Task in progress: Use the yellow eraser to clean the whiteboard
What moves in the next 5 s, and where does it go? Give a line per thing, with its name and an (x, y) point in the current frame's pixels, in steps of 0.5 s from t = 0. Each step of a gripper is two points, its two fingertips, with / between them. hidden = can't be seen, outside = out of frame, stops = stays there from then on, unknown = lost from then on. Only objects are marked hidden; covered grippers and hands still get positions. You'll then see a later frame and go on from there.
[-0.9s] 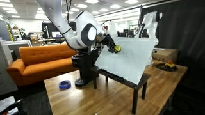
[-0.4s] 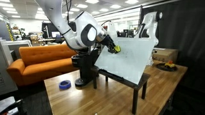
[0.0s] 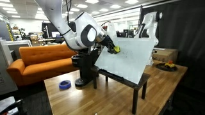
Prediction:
yellow eraser: (117, 49) (115, 51) (114, 53) (112, 58) (112, 58) (108, 61) (103, 64) (97, 67) (89, 69) (87, 70) (87, 72)
gripper: (115, 48)/(117, 53) (114, 50)/(115, 54) (112, 51)/(113, 56) (110, 57)/(111, 61) (110, 57)/(111, 62) (111, 57)/(111, 62) (109, 61)/(108, 67) (98, 66)/(95, 71) (91, 66)/(87, 72) (91, 68)/(85, 72) (93, 70)/(85, 73)

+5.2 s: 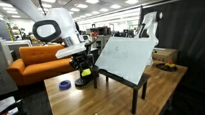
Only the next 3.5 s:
yellow eraser: (86, 73) (83, 81) (79, 91) (79, 99) (82, 104) (83, 107) stops
gripper: (92, 71)/(84, 74) (89, 79)/(81, 81) (85, 91)/(77, 92) (84, 98)/(76, 99) (88, 105)/(80, 106) (90, 105)/(79, 107) (88, 102)/(74, 105) (83, 94)/(68, 98)

